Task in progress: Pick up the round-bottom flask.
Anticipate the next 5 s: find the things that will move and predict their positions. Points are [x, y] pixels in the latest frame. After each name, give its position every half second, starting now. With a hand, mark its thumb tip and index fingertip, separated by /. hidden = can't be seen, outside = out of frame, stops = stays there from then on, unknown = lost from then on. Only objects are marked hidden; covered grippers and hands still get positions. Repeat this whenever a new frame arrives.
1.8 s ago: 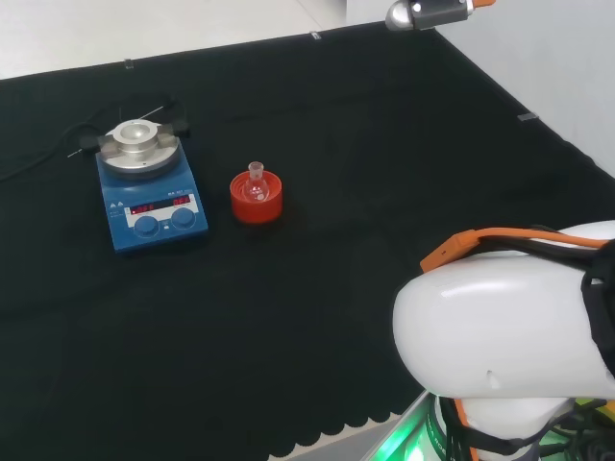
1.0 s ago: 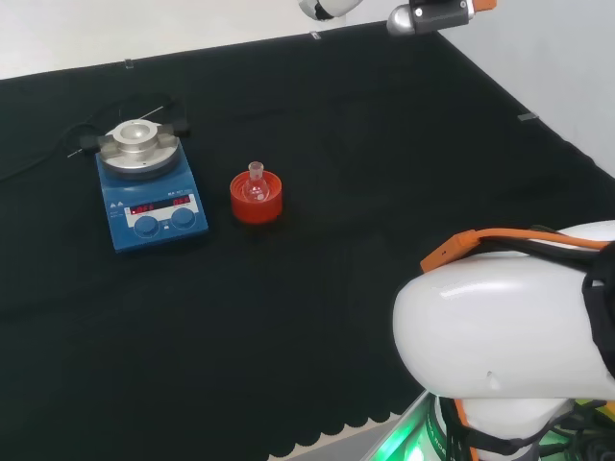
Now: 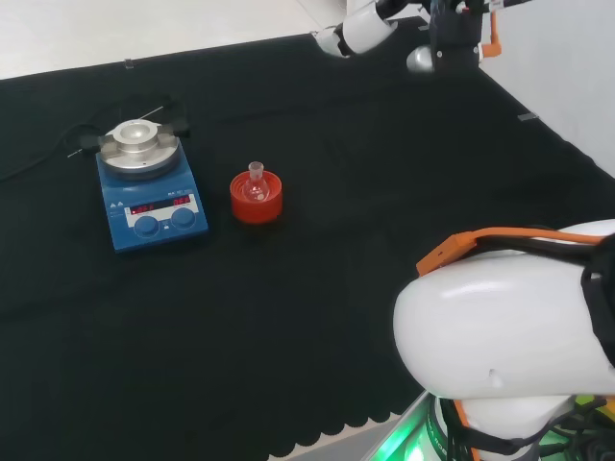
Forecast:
black and white robot hand: [317, 37]/[332, 0] [318, 61]/[334, 21] [317, 78]/[333, 39] [311, 87]/[325, 53] [305, 95]/[318, 67] [293, 102]/[304, 77] [270, 106]/[279, 82] [255, 108]/[262, 87] [247, 109]/[251, 91] [239, 110]/[241, 95] [238, 114]/[239, 98]

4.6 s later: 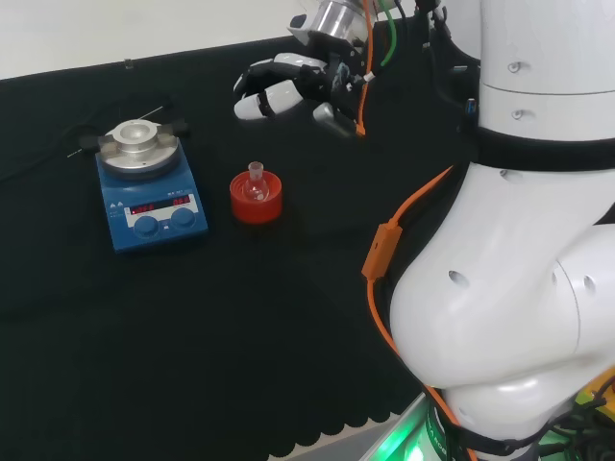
black and white robot hand: [237, 110]/[238, 96] [238, 114]/[239, 99] [238, 118]/[239, 102] [238, 119]/[241, 102] [238, 130]/[240, 111] [234, 147]/[236, 126] [233, 153]/[235, 132] [233, 156]/[234, 134] [237, 158]/[237, 135] [242, 164]/[242, 142] [248, 174]/[248, 152]

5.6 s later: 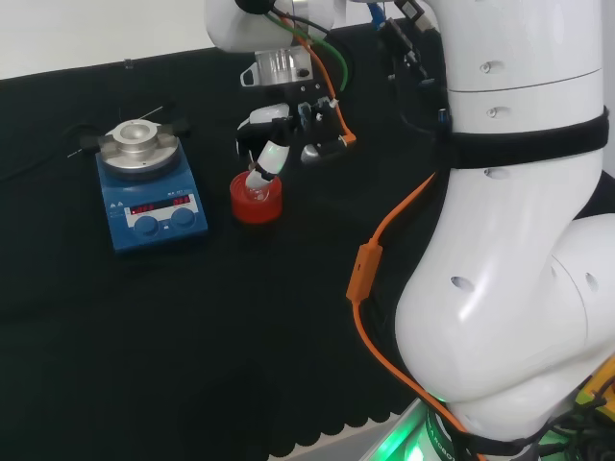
robot's hand: [258, 166] [257, 169] [260, 173] [261, 174] [259, 175] [261, 181] [261, 171] [261, 169] [257, 169] [253, 169] [252, 174]

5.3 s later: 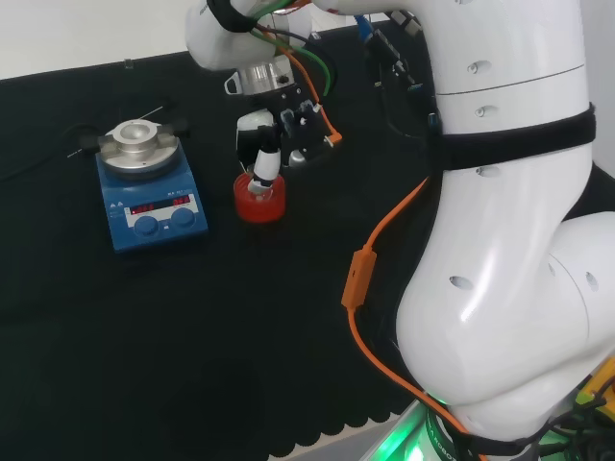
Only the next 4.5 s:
small glass round-bottom flask: [258, 185] [258, 185] [258, 184] [259, 183] [259, 182] [259, 180] [259, 178] [257, 173] [252, 169] [247, 166]
black and white robot hand: [252, 188]/[247, 170] [252, 186]/[247, 169] [253, 186]/[246, 169] [256, 182]/[247, 167] [256, 180]/[247, 166] [257, 178]/[247, 164] [257, 175]/[247, 161] [256, 170]/[244, 157] [252, 164]/[240, 152] [248, 161]/[235, 148]

